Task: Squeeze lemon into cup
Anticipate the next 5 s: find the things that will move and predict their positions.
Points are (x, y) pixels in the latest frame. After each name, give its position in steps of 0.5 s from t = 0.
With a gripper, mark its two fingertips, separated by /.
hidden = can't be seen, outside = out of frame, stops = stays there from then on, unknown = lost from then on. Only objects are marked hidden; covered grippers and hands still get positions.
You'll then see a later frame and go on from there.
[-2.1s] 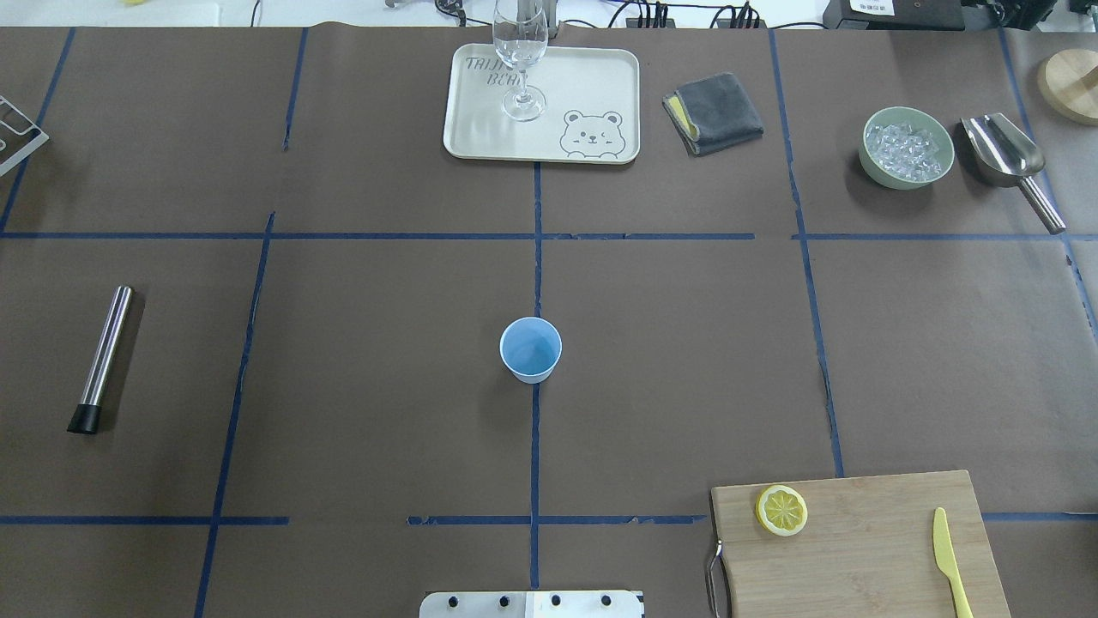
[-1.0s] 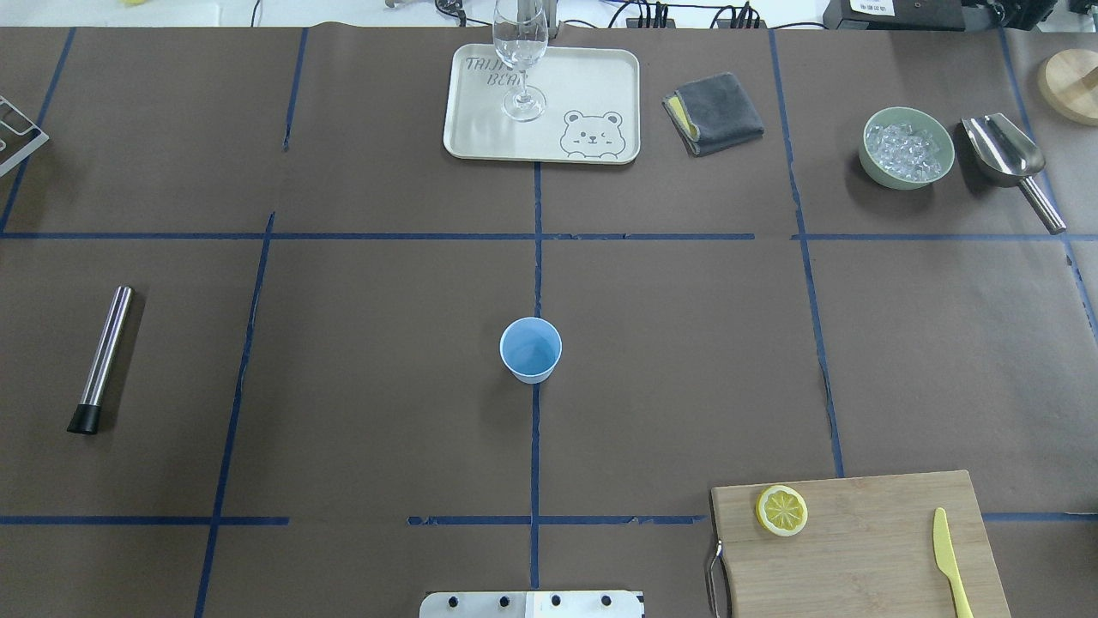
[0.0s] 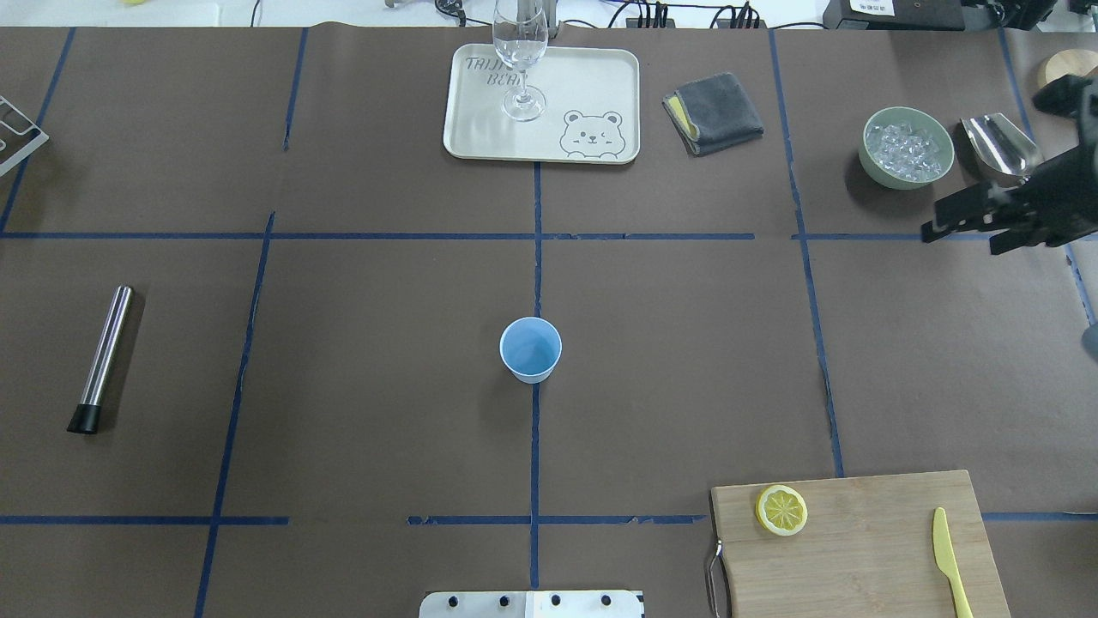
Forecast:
robot's right gripper: (892, 262)/(956, 273) (775, 385)/(842, 393) (740, 481)/(809, 479) (743, 499)/(811, 495) (745, 508)/(812, 504) (748, 519)/(816, 514) (750, 523)/(817, 518) (747, 523)/(812, 518) (750, 523)/(803, 519) (754, 521)/(799, 518) (761, 512)/(802, 510)

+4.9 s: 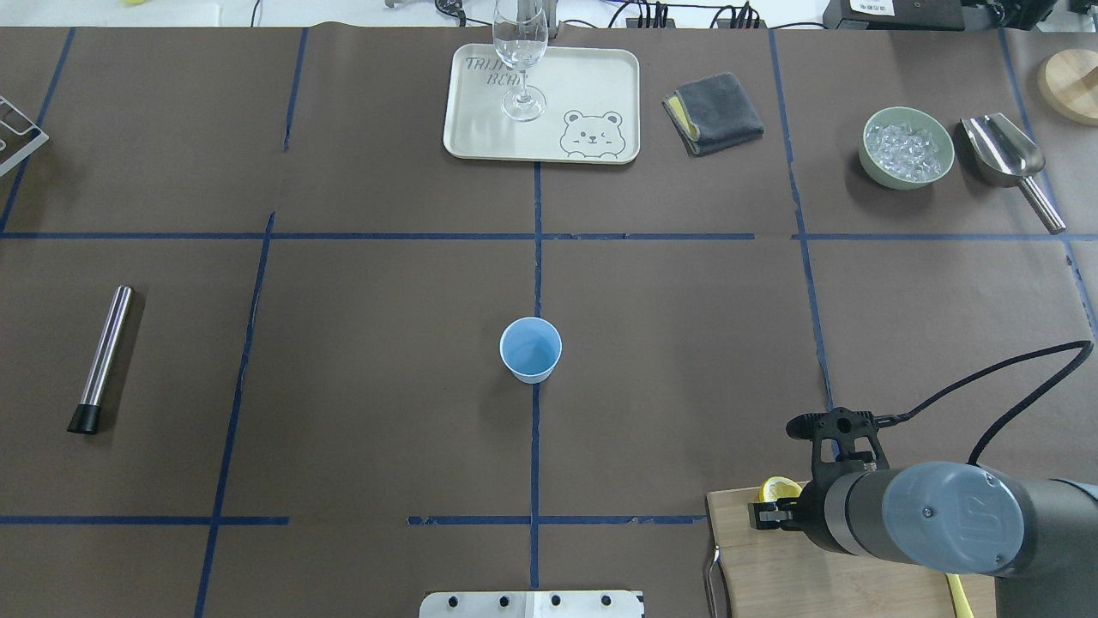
lemon slice: (781, 498) (778, 497) (782, 502) (772, 475) (707, 428) (614, 371) (533, 328) (530, 350) stops
robot's right gripper: (760, 513)/(802, 511) (764, 511)/(794, 510) (771, 519)/(804, 517) (767, 508)/(801, 508) (698, 419)/(734, 423) (566, 336)/(604, 343) (516, 323)/(553, 330) (510, 346)/(549, 353) (504, 346)/(555, 355) (508, 329)/(579, 342) (616, 285)/(688, 288)

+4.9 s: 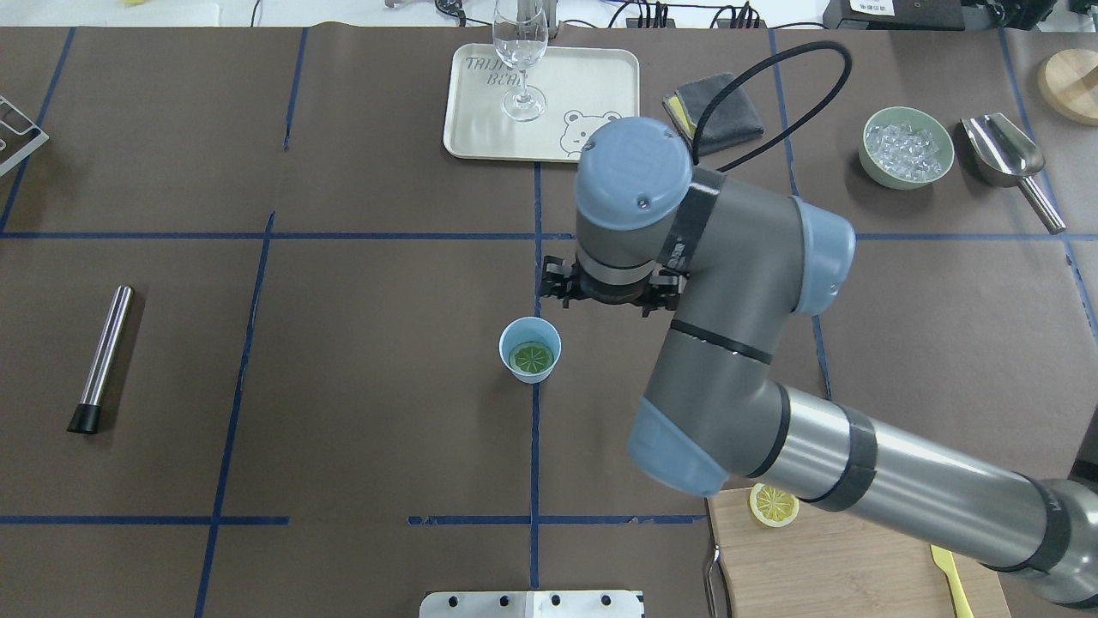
steel muddler with black tip: (101, 360) (101, 360) (101, 360) (101, 360) (101, 360) (101, 360) (102, 359) (111, 350) (119, 341) (159, 281) (227, 203)
robot's left gripper: outside outside outside/(46, 263) (22, 285)/(88, 289) (56, 305)/(119, 307) (77, 325)/(138, 330) (79, 330)/(135, 335) (98, 332)/(130, 334) (117, 321)/(135, 322) (154, 254)/(173, 257) (222, 166)/(242, 171)
robot's right gripper: (586, 297)/(658, 302) (704, 251)/(774, 248) (810, 234)/(876, 230) (898, 232)/(963, 227) (916, 228)/(981, 224) (925, 219)/(990, 217) (923, 216)/(989, 213) (922, 213)/(987, 210) (922, 212)/(988, 209) (926, 214)/(992, 211) (960, 234)/(1027, 231)

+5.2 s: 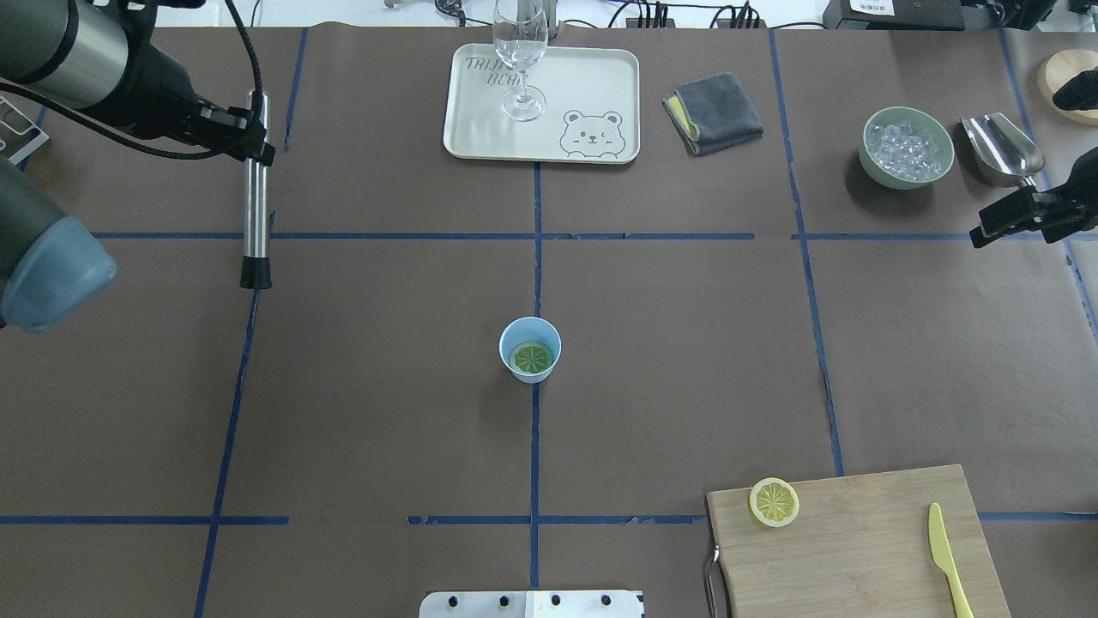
steel muddler with black tip: (257, 191) (336, 184) (413, 208) (470, 251) (505, 259) (516, 261) (518, 270) (518, 284) (523, 310) (525, 312) (530, 289)
robot's left gripper: (252, 158)/(272, 161) (335, 151)/(353, 154) (405, 179)/(423, 184) (458, 227)/(478, 232) (492, 230)/(512, 235) (501, 232)/(521, 237) (504, 242)/(524, 246) (507, 262)/(526, 267) (512, 284)/(531, 290) (515, 288)/(534, 293) (517, 247)/(537, 254)
robot's right gripper: (976, 241)/(1043, 236) (1054, 247)/outside outside outside outside outside outside outside outside stops

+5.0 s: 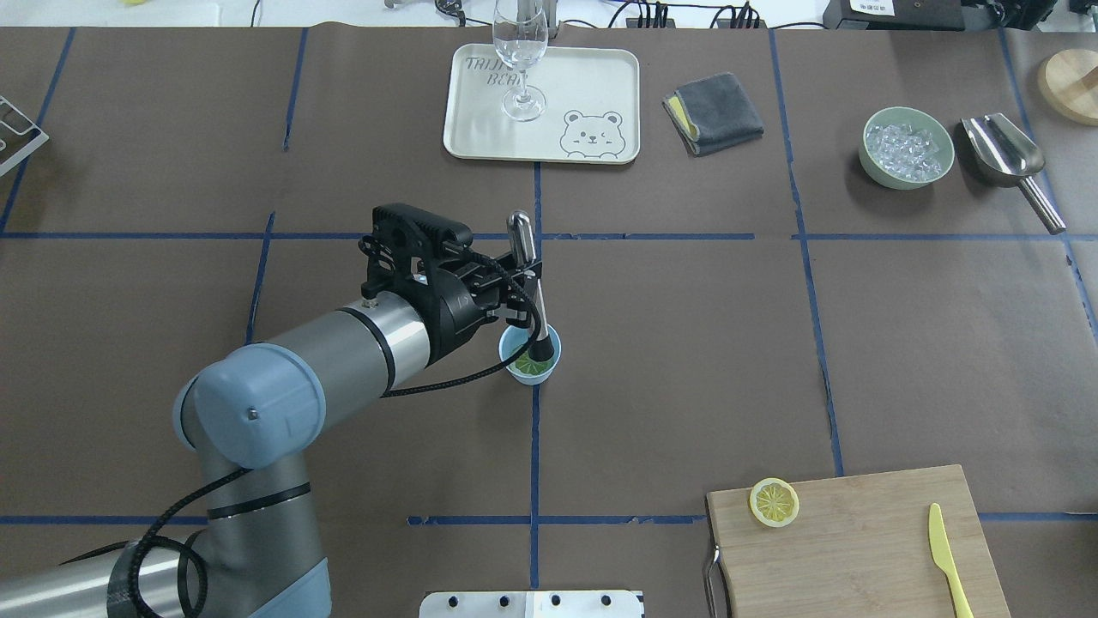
steel muddler with black tip: (530, 288) (453, 201) (315, 183) (194, 263) (121, 334) (110, 363) (114, 365) (134, 364) stops
robot's left gripper: (516, 244)/(536, 251) (455, 151)/(474, 157) (298, 147)/(315, 151) (179, 232)/(199, 231) (113, 301)/(136, 301) (111, 335)/(132, 337) (115, 336)/(136, 339) (118, 329)/(151, 332) (85, 296)/(156, 300) outside/(44, 190) outside

